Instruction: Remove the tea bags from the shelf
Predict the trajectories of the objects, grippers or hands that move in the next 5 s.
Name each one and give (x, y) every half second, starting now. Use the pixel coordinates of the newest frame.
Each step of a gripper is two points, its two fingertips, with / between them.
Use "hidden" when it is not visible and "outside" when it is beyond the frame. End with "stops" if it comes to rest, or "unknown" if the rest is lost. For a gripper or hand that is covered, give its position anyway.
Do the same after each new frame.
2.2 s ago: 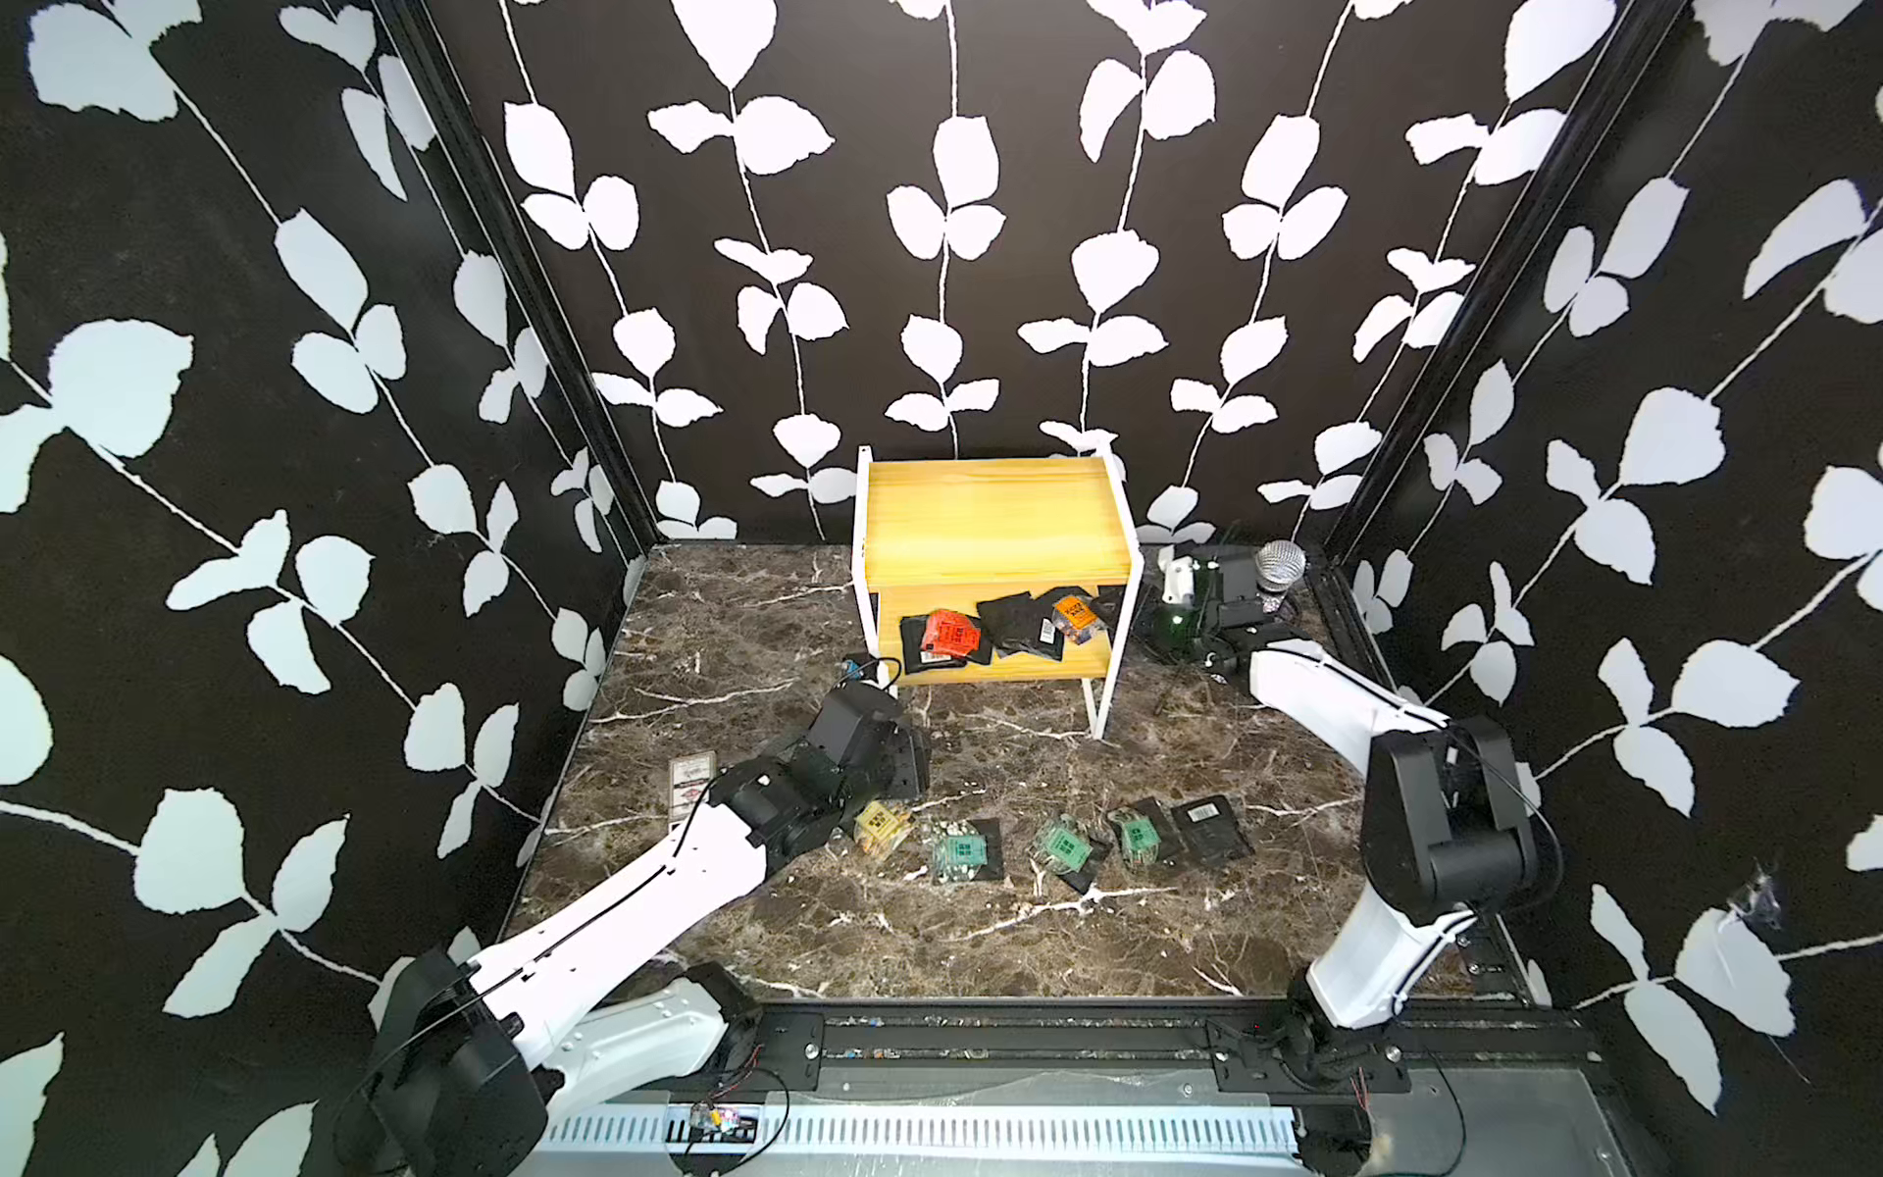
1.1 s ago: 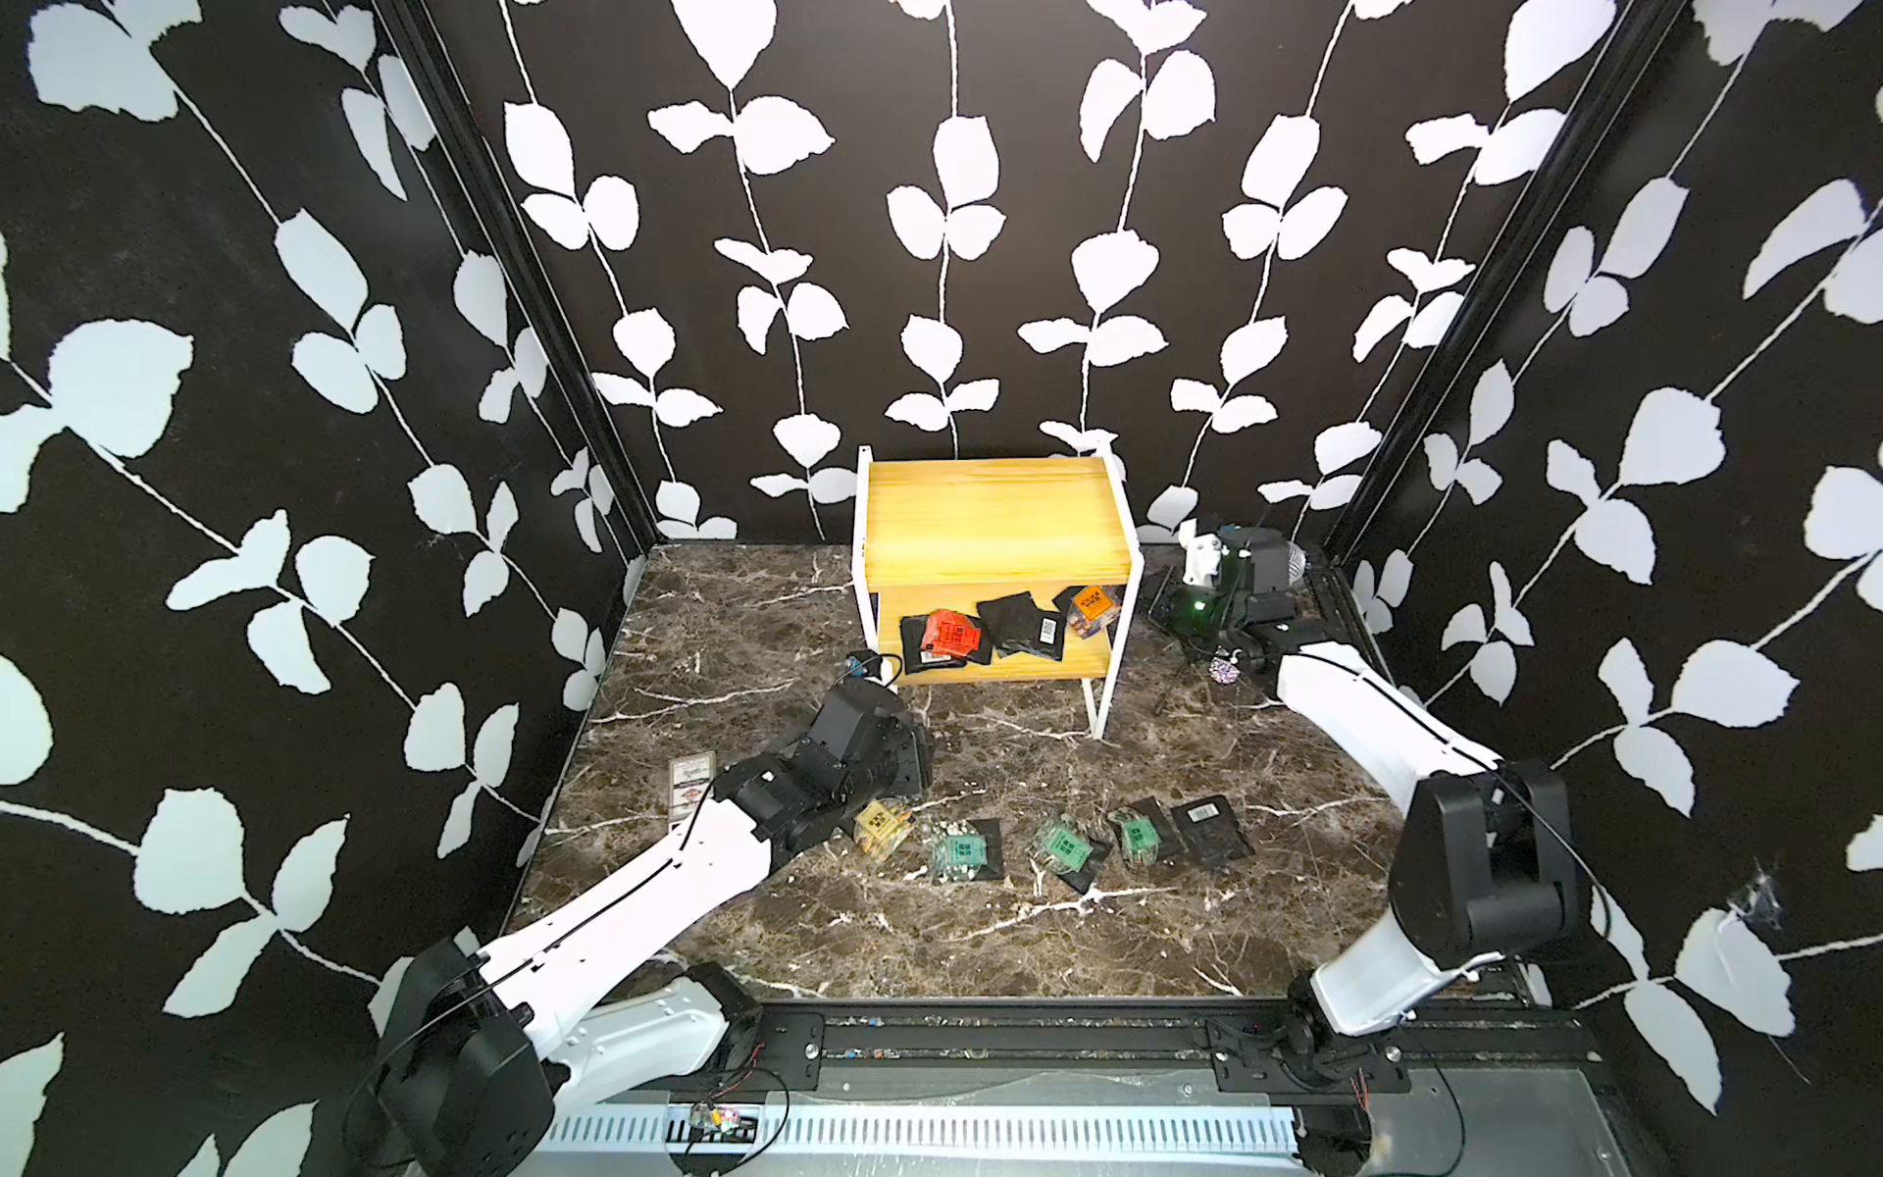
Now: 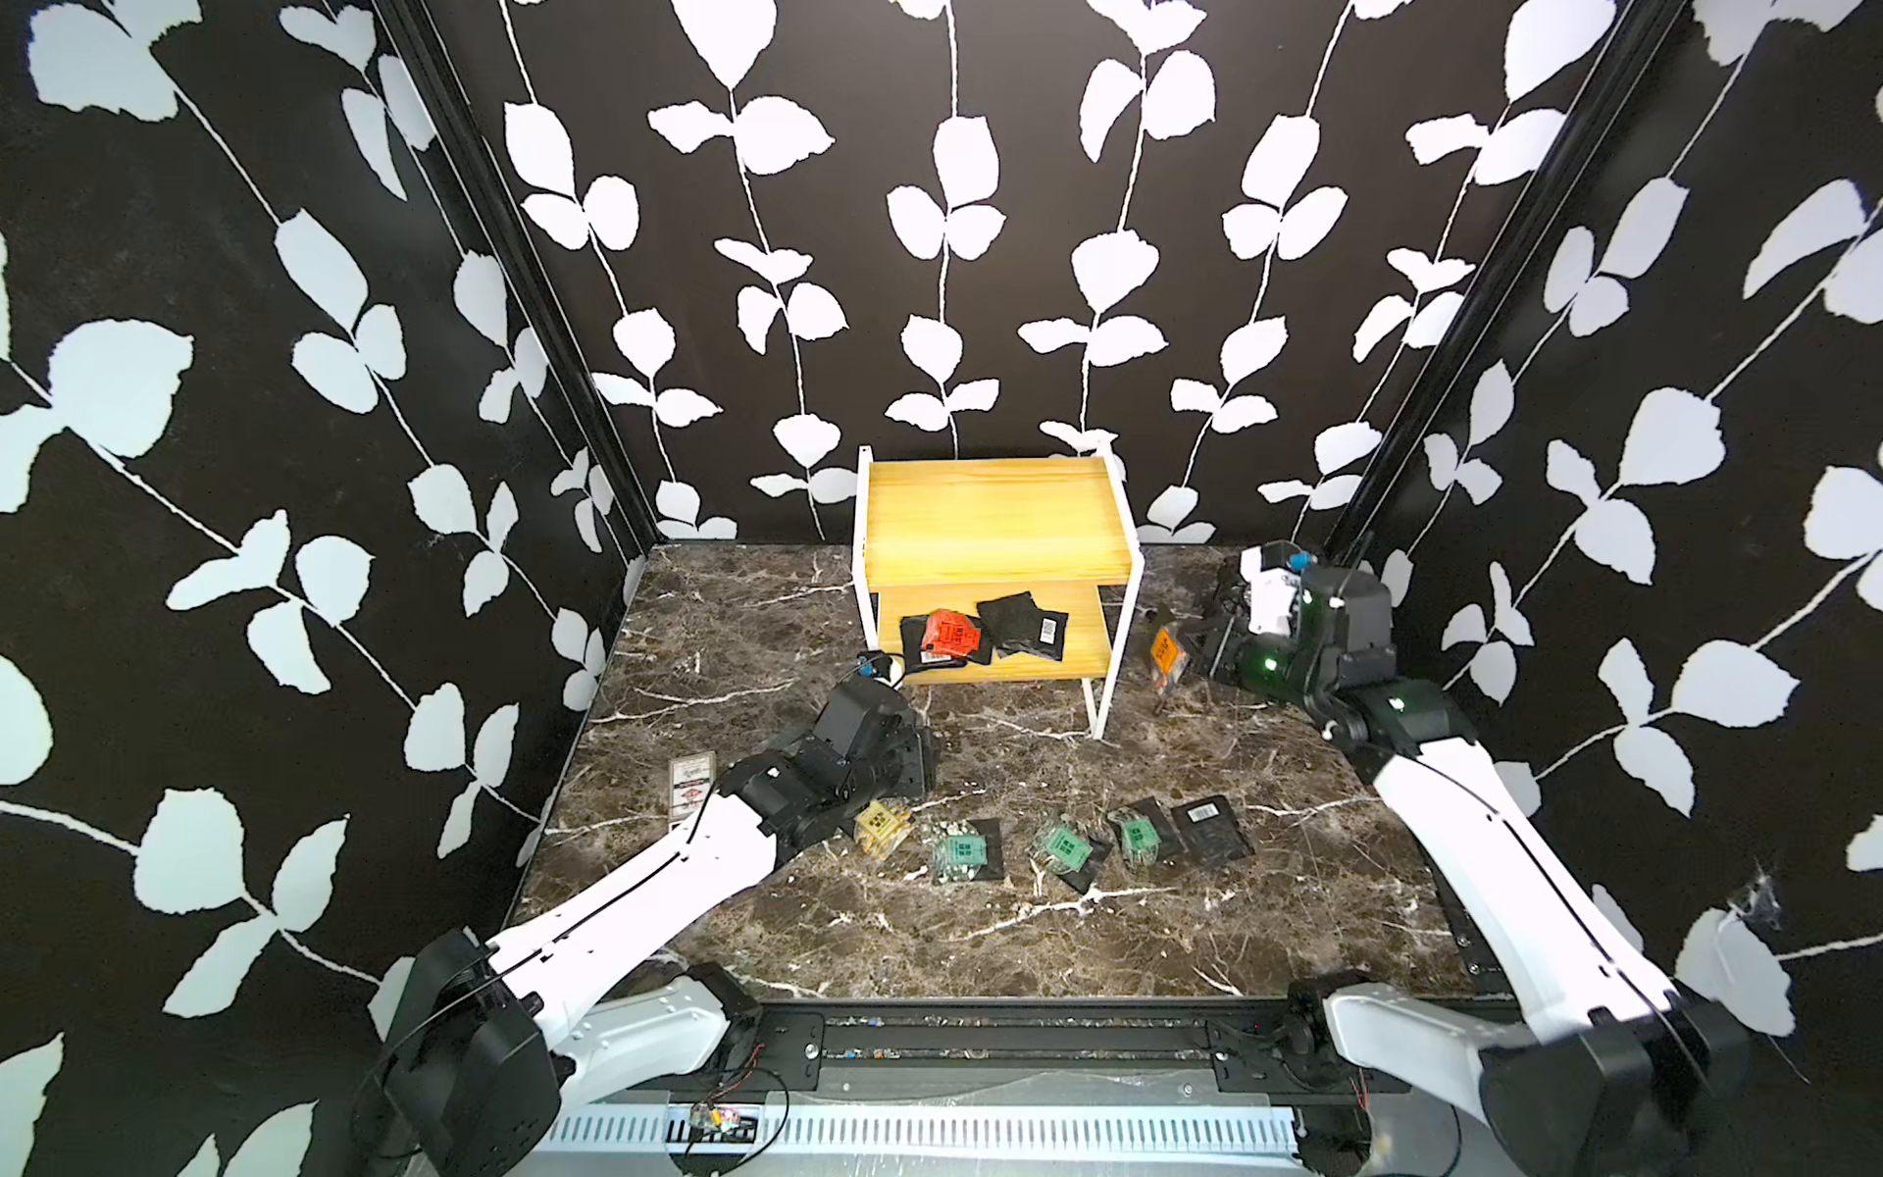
orange tea bag: (1168, 656) (1212, 759) (1271, 786) (1295, 810) stops
robot's left gripper: (899, 746)/(938, 744) (906, 749)/(944, 748) (913, 749)/(950, 749) (912, 750)/(950, 749) (910, 747)/(948, 747) (888, 738)/(926, 734) (857, 733)/(894, 723) (820, 721)/(854, 702) (816, 676)/(846, 652) (856, 634)/(885, 607) (884, 637)/(909, 612)
robot's right gripper: (1178, 631)/(1178, 631) (1228, 737)/(1228, 737) (1296, 776)/(1296, 776) (1328, 806)/(1328, 806) (1328, 815)/(1343, 846) (1266, 730)/(1290, 753) (1187, 687)/(1215, 695) (1142, 635)/(1173, 636) (1120, 592)/(1146, 591) (1114, 578)/(1138, 576) (1112, 575)/(1136, 574)

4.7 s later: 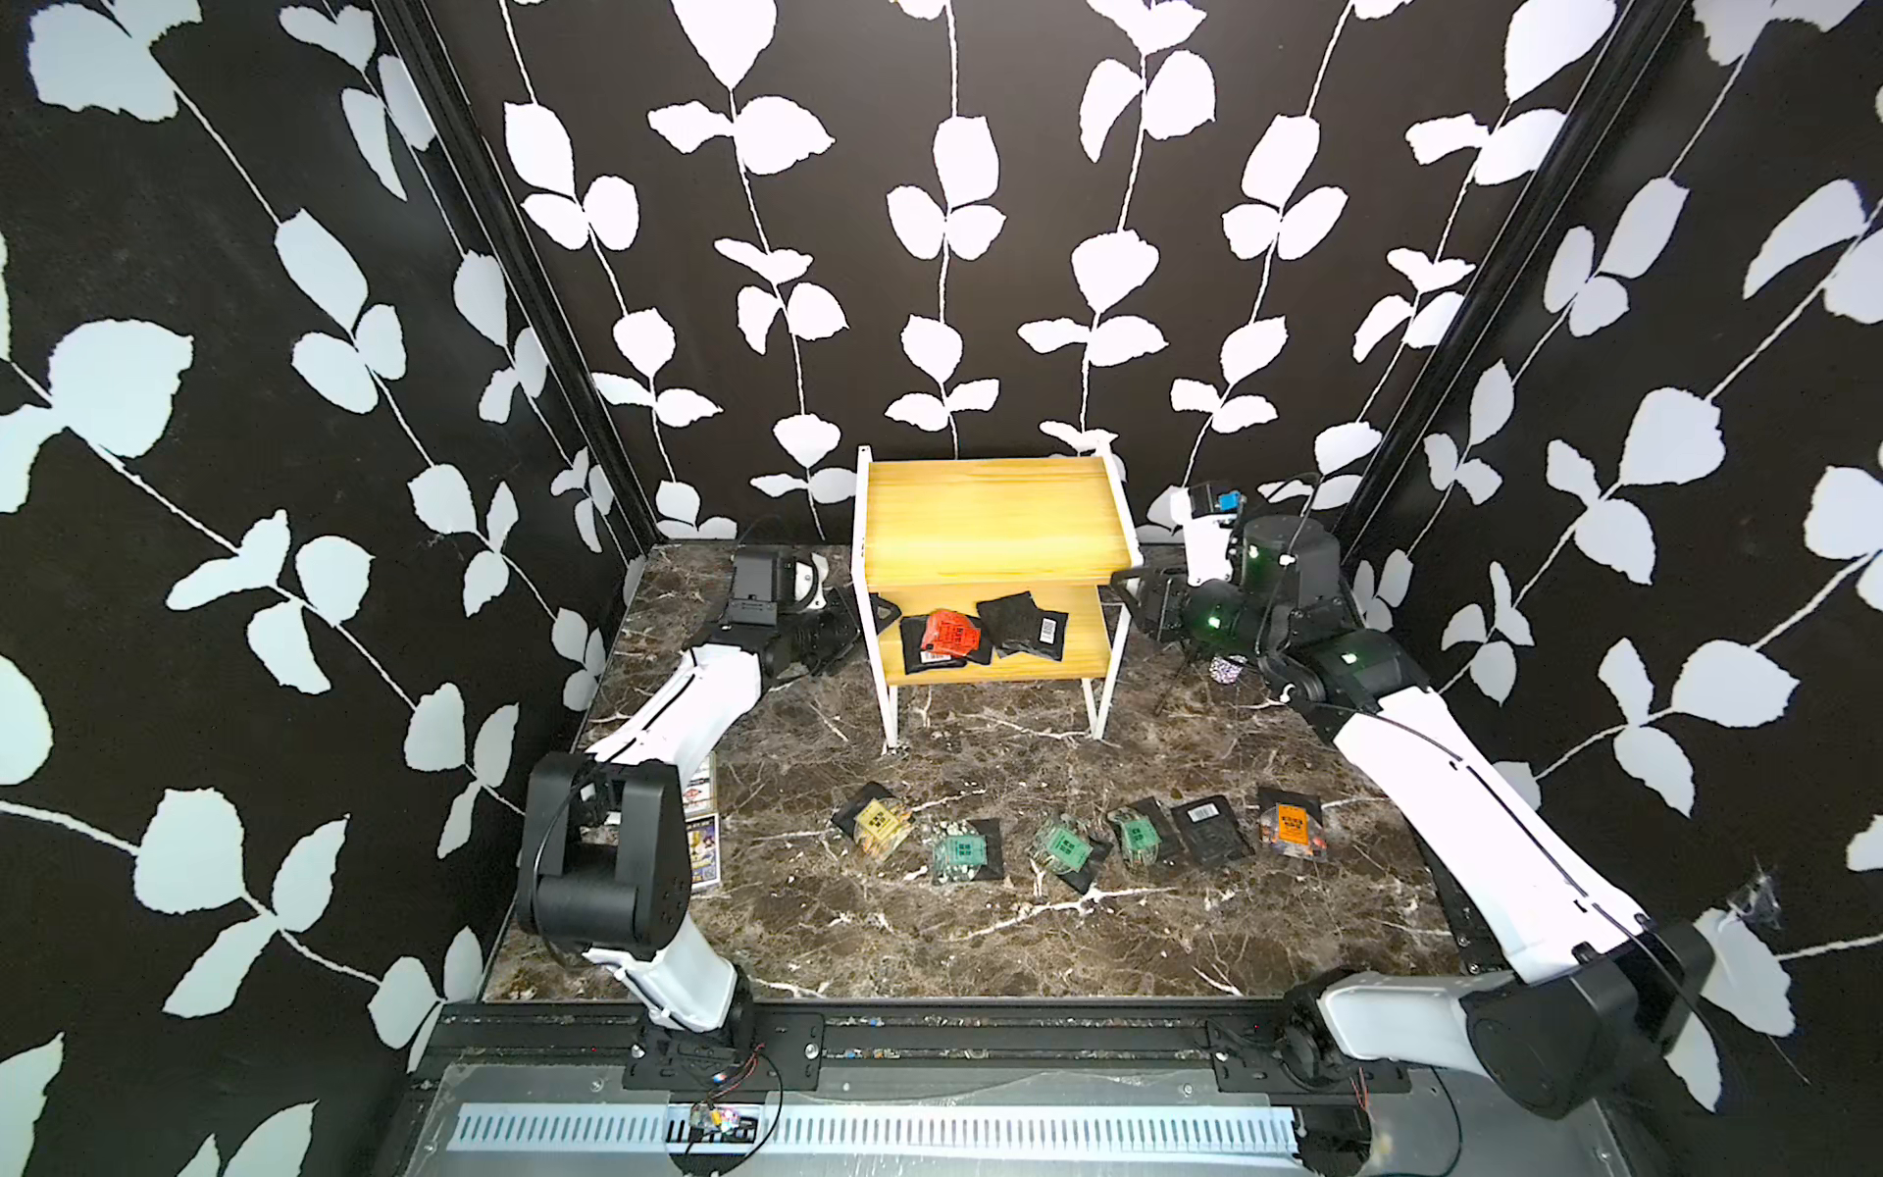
black tea bag with white barcode: (933, 641) (933, 641) (924, 639) (909, 636) (892, 633) (866, 627) (823, 657) (804, 719) (797, 756) (807, 768) (807, 771)
robot's left gripper: (871, 638)/(897, 611) (891, 646)/(915, 623) (891, 646)/(912, 631) (879, 635)/(888, 629) (865, 627)/(865, 627) (843, 610)/(843, 609) (804, 626)/(804, 626) (787, 719)/(787, 719) (781, 749)/(781, 749) (767, 767)/(767, 767) (770, 744)/(791, 730)

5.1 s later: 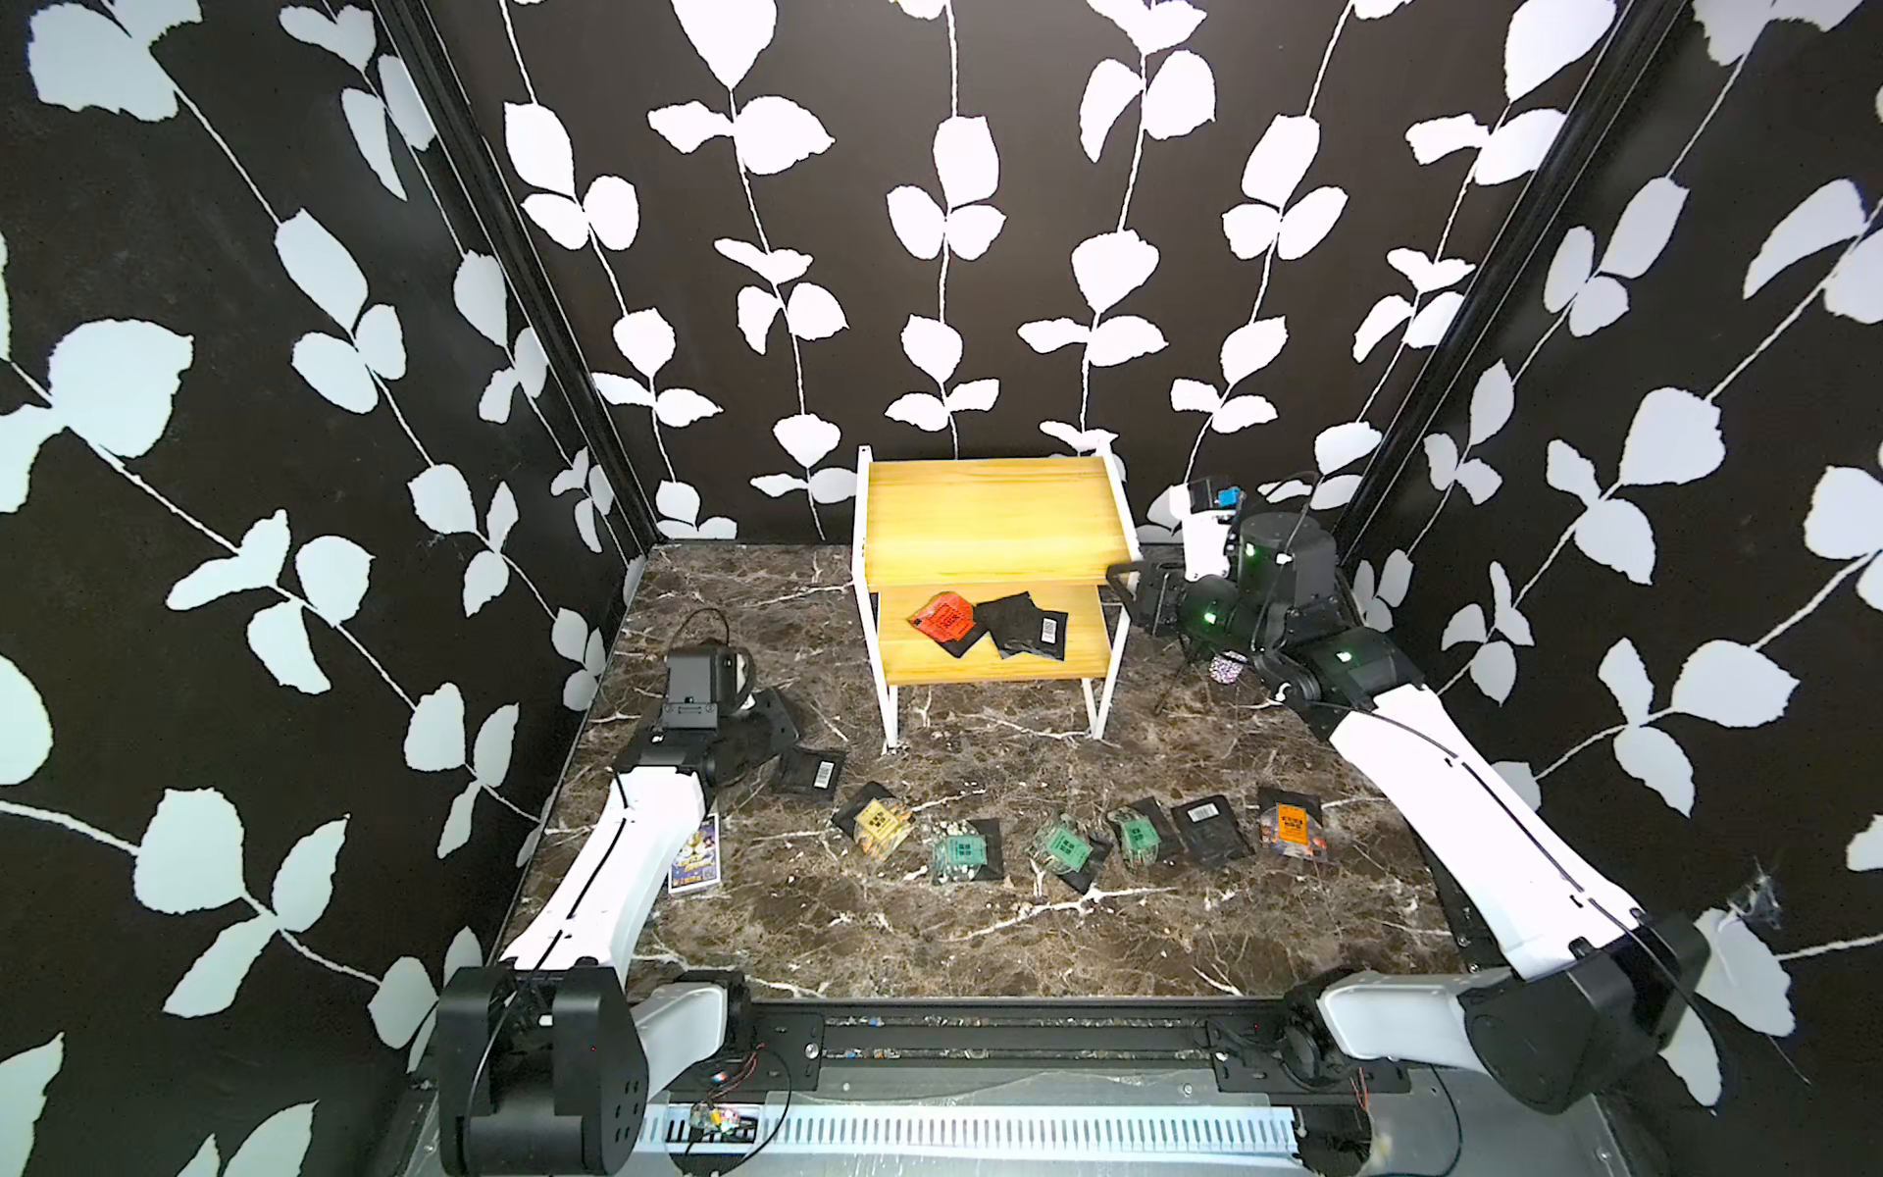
red tea bag: (950, 621) (950, 621) (951, 621) (950, 622) (933, 627) (916, 632) (895, 638) (870, 641) (834, 657) (813, 687) (814, 694)
robot's left gripper: (778, 730)/(801, 715) (813, 678)/(840, 658) (860, 635)/(888, 612) (904, 629)/(931, 608) (911, 636)/(938, 617) (882, 641)/(904, 627) (876, 637)/(880, 634) (853, 645)/(853, 645) (814, 638)/(814, 638) (798, 648)/(798, 648) (805, 663)/(805, 663)

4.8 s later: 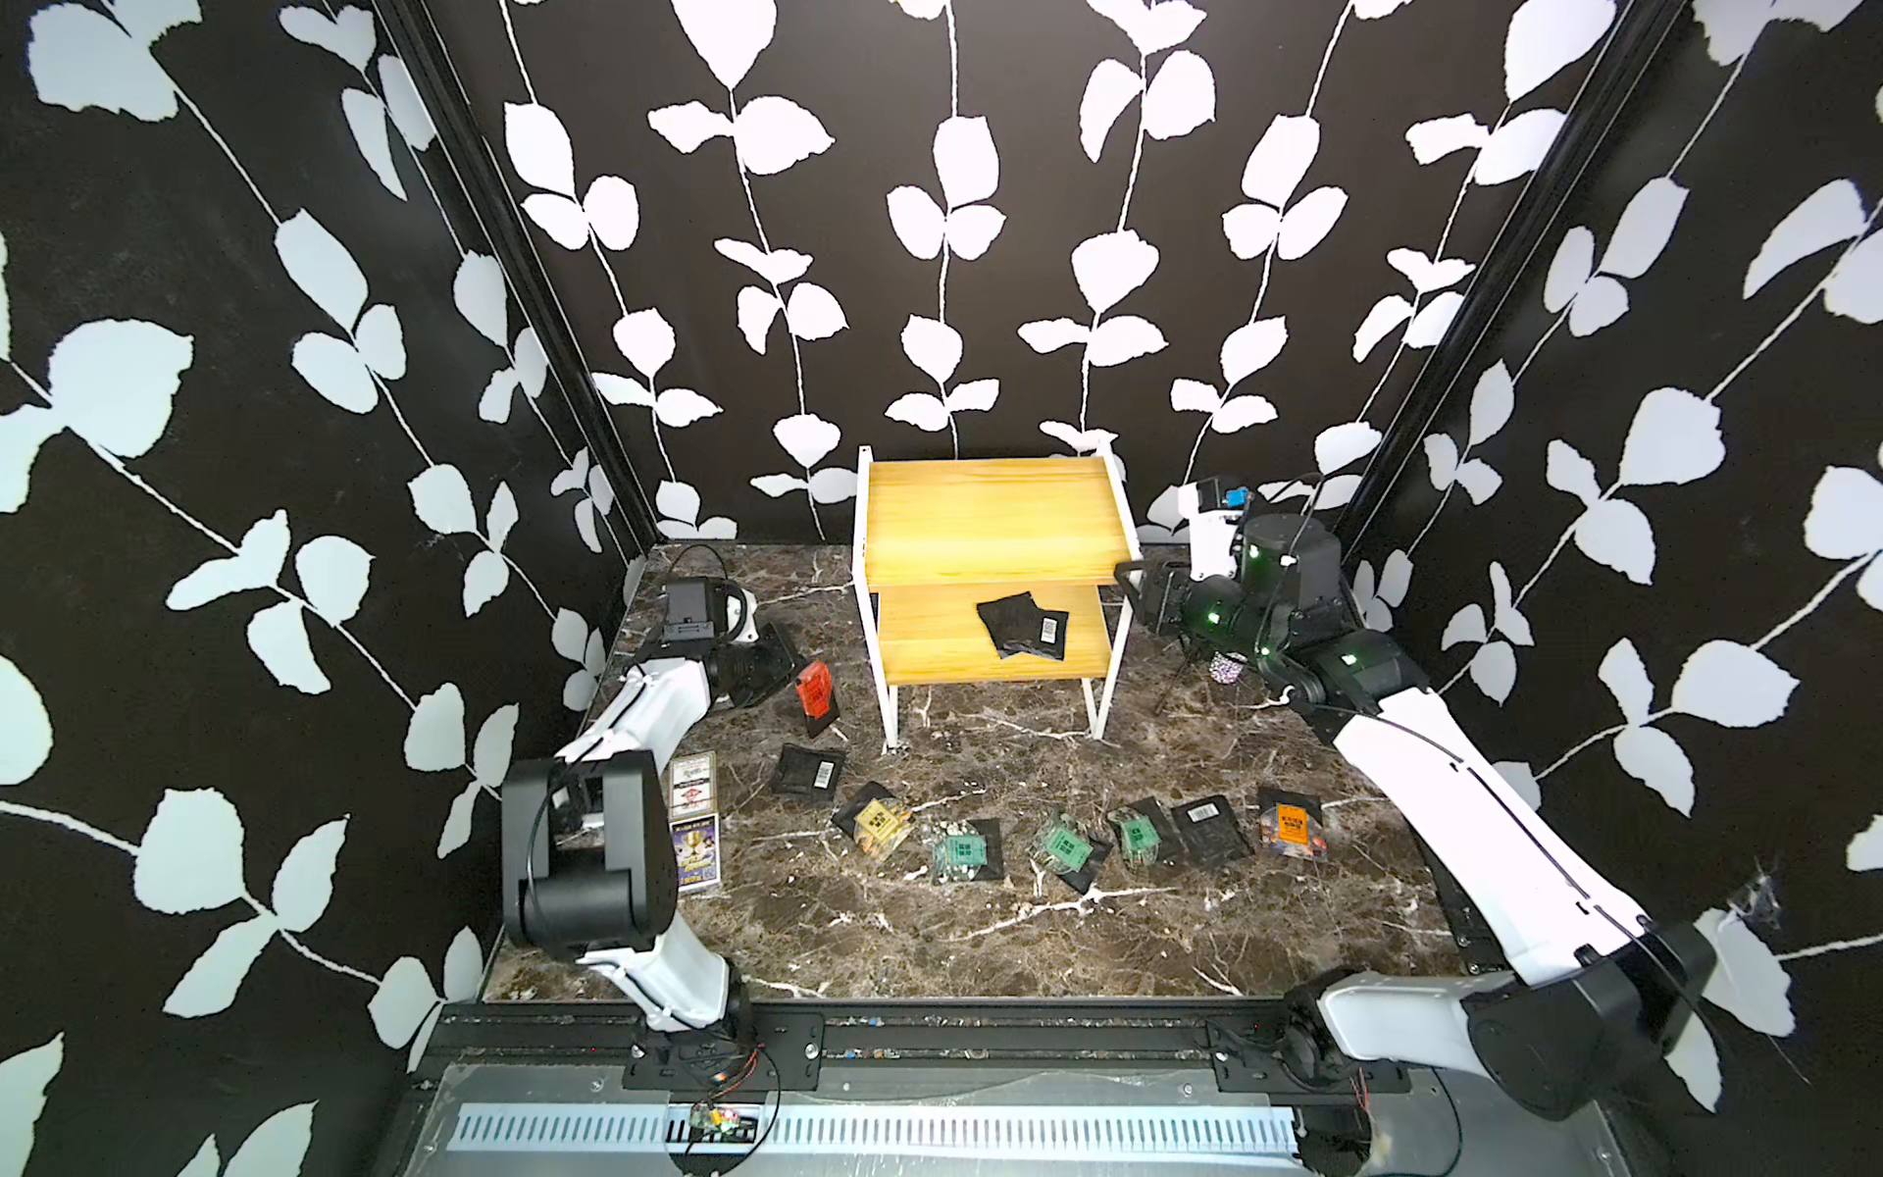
robot's left gripper: (804, 662)/(804, 662) (799, 655)/(799, 655) (788, 648)/(788, 648) (780, 660)/(782, 659) (773, 644)/(790, 631) (783, 656)/(813, 636) (802, 691)/(832, 671) stops
robot's right gripper: (1117, 568)/(1143, 568) (1117, 568)/(1143, 568) (1118, 568)/(1144, 568) (1117, 568)/(1144, 568) (1114, 569)/(1145, 568) (1098, 616)/(1136, 606) (1034, 719)/(1076, 675) (1016, 741)/(1052, 671) (1017, 727)/(1050, 661) (1012, 700)/(1044, 638) (1011, 689)/(1040, 636)

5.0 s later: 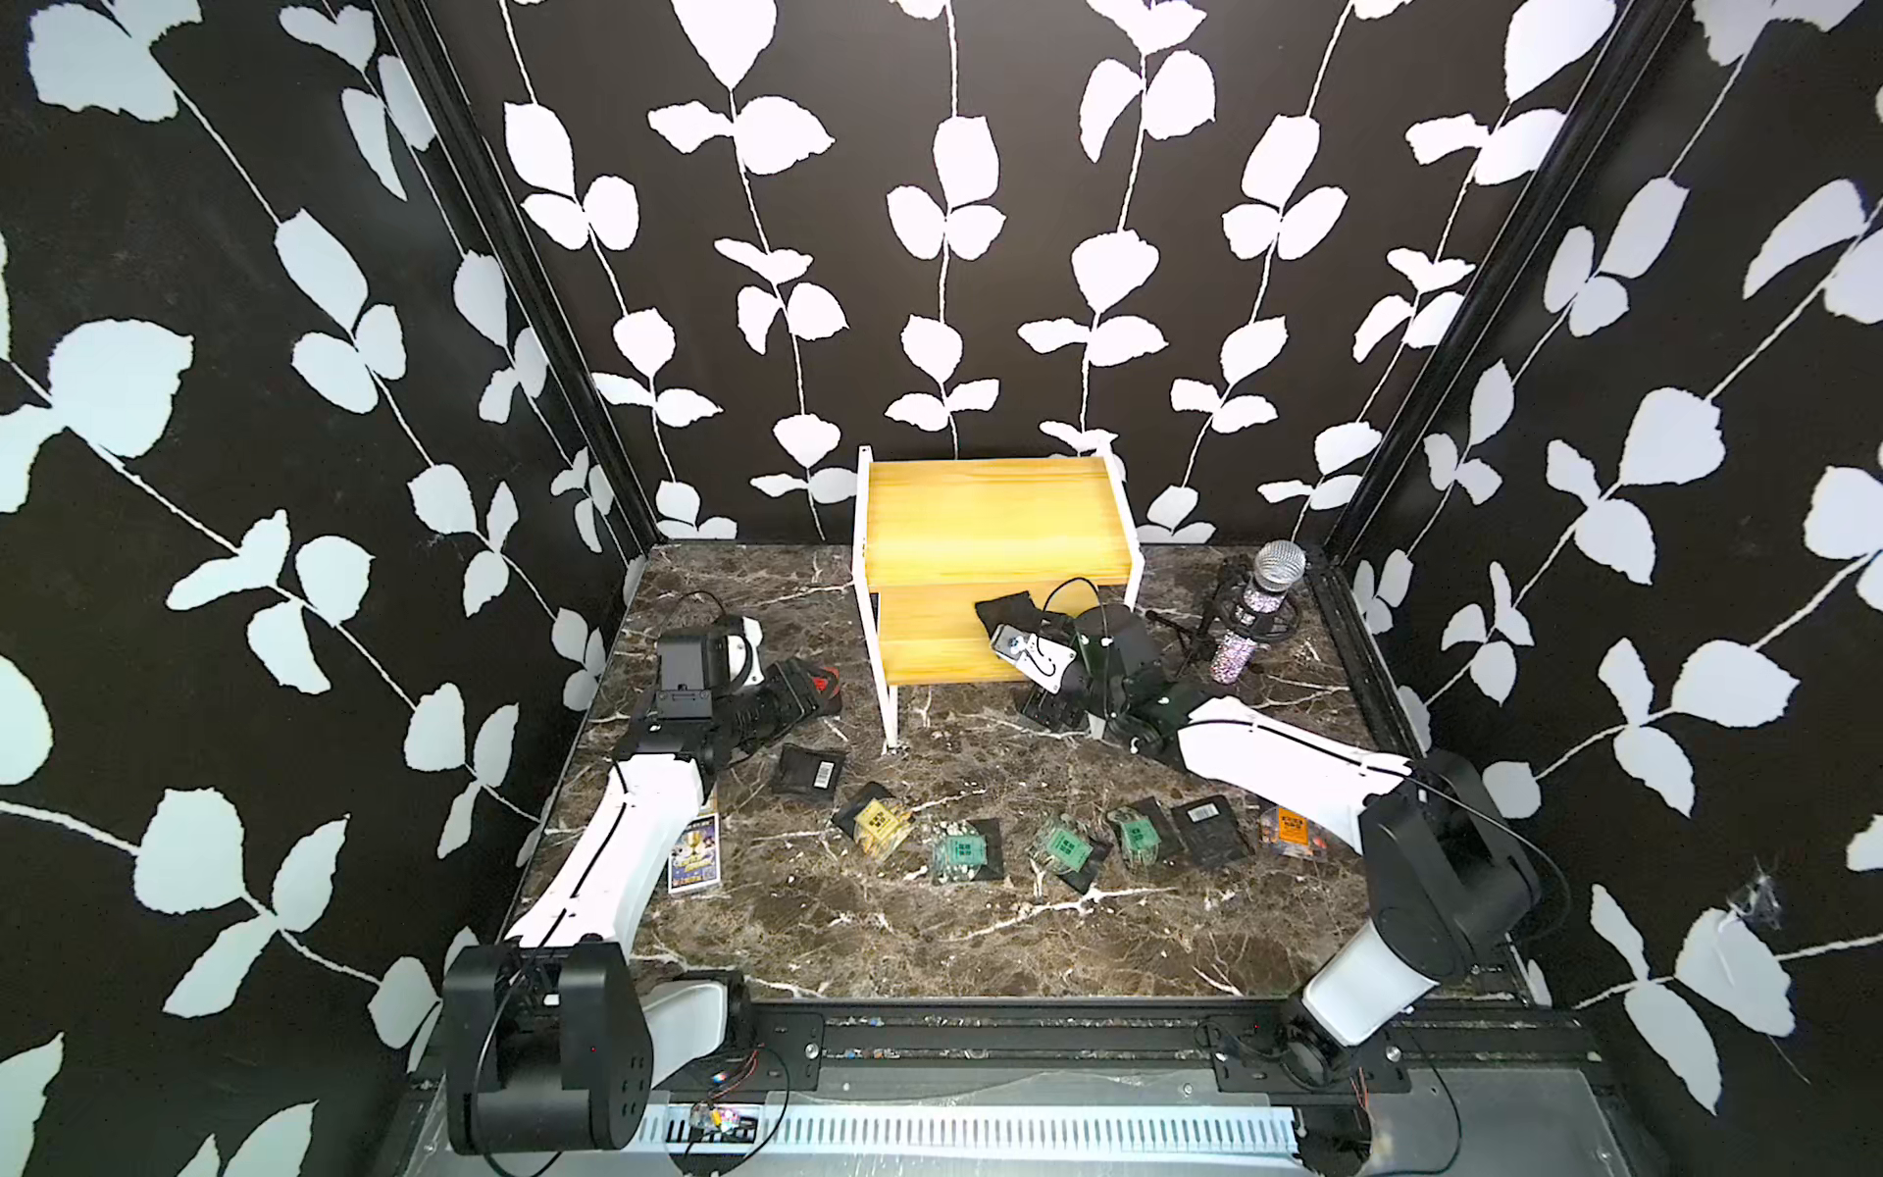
robot's right gripper: (1011, 689)/(1040, 636) (1023, 678)/(1043, 643) (1019, 697)/(1047, 648) (1011, 703)/(1040, 642) (1008, 686)/(1029, 643) (1012, 693)/(1022, 670) (1008, 706)/(1027, 663) (1001, 715)/(1027, 648) (996, 704)/(1019, 640) (998, 693)/(1012, 654) (1008, 713)/(1024, 668)

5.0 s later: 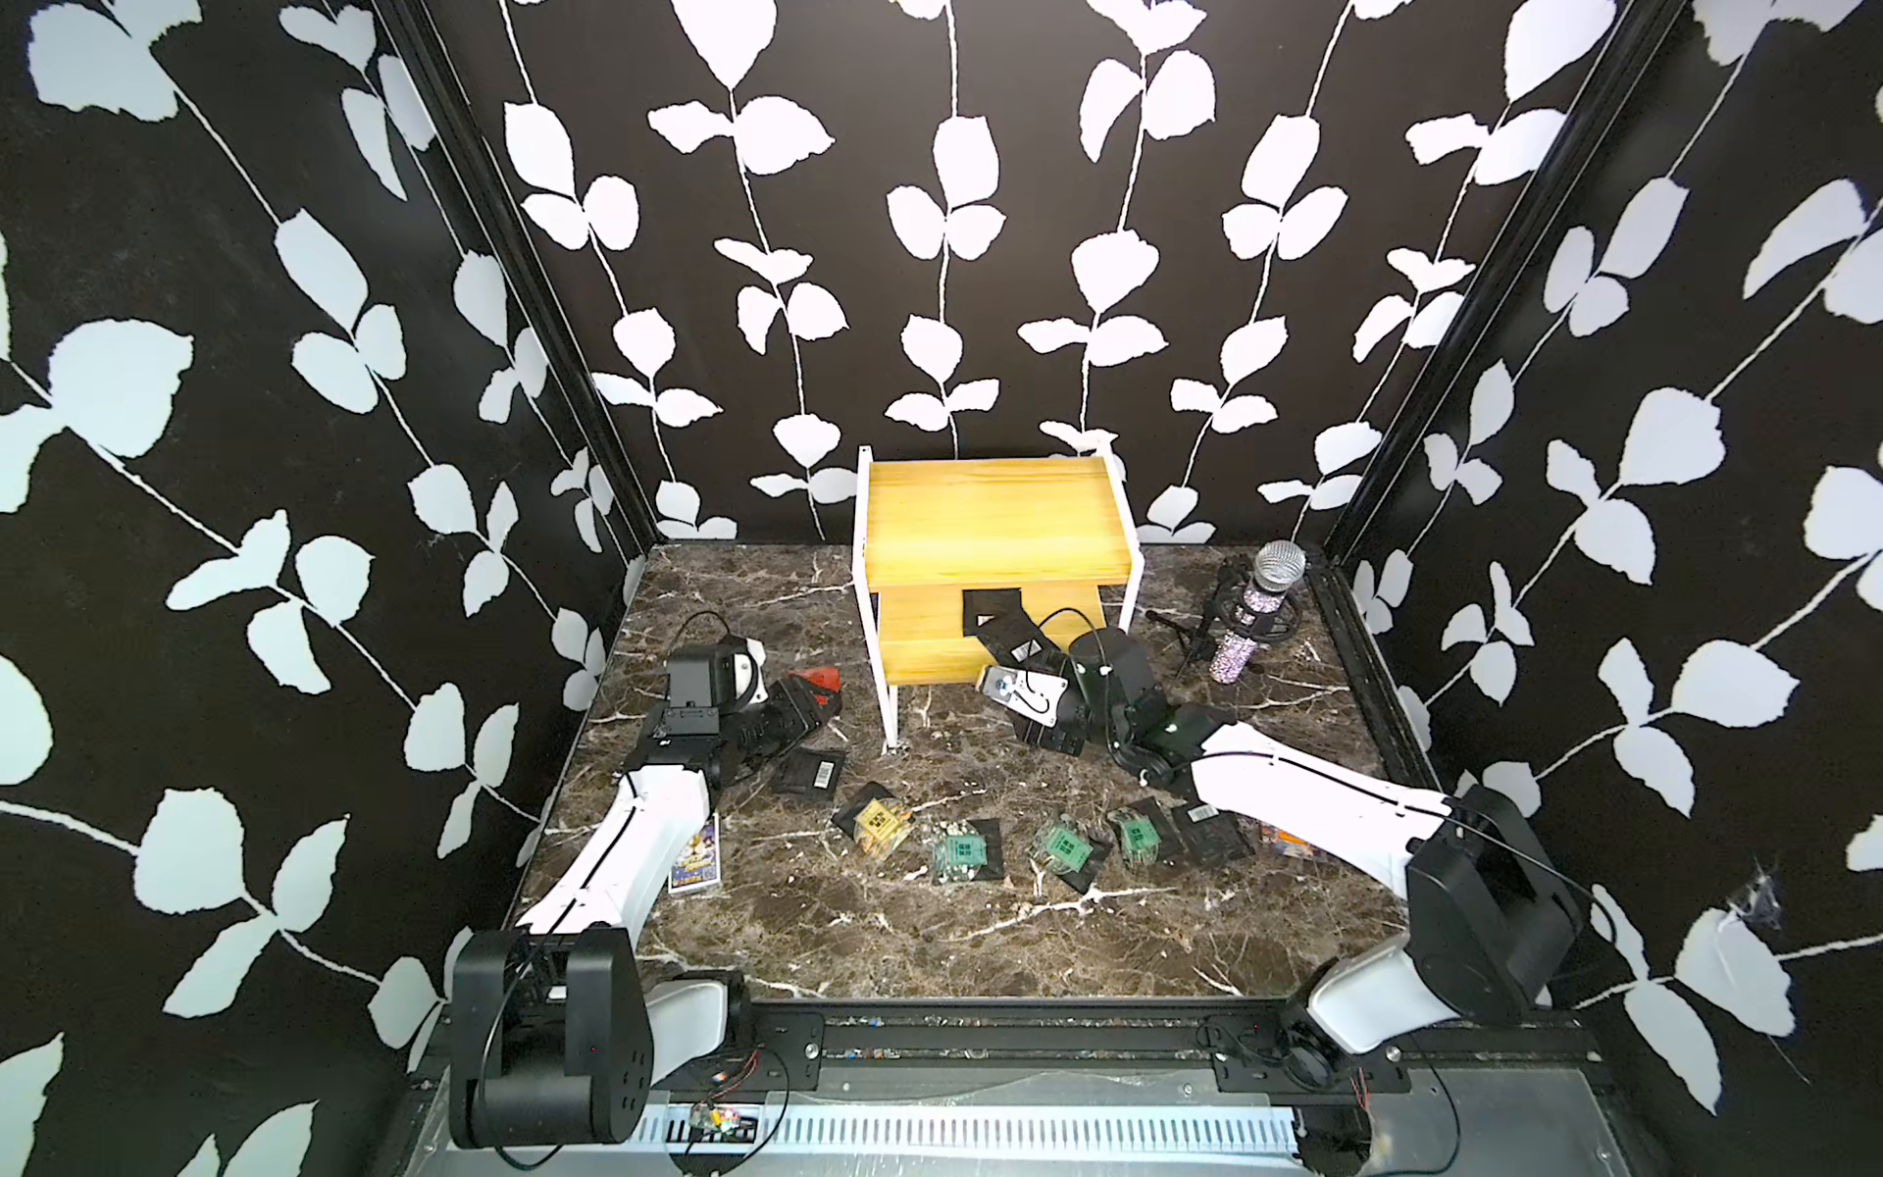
red tea bag with black back: (1012, 636) (1012, 636) (1010, 636) (1007, 647) (1023, 669) (1057, 679) (1065, 708) (1053, 733) (1032, 745) (1039, 750) (1039, 760)
robot's left gripper: (813, 719)/(838, 698) (813, 719)/(838, 698) (814, 721)/(838, 699) (817, 727)/(841, 705) (817, 725)/(840, 703) (818, 715)/(841, 694) (828, 720)/(853, 701) (848, 744)/(875, 726) stops
robot's right gripper: (1008, 713)/(1024, 668) (998, 712)/(1020, 650) (991, 691)/(1006, 651) (1002, 679)/(1005, 669) (1017, 670)/(1017, 670) (1051, 673)/(1051, 673) (1073, 710)/(1073, 710) (1065, 740)/(1065, 740) (1042, 742)/(1042, 742) (1057, 745)/(1059, 745) (1058, 747)/(1079, 745)

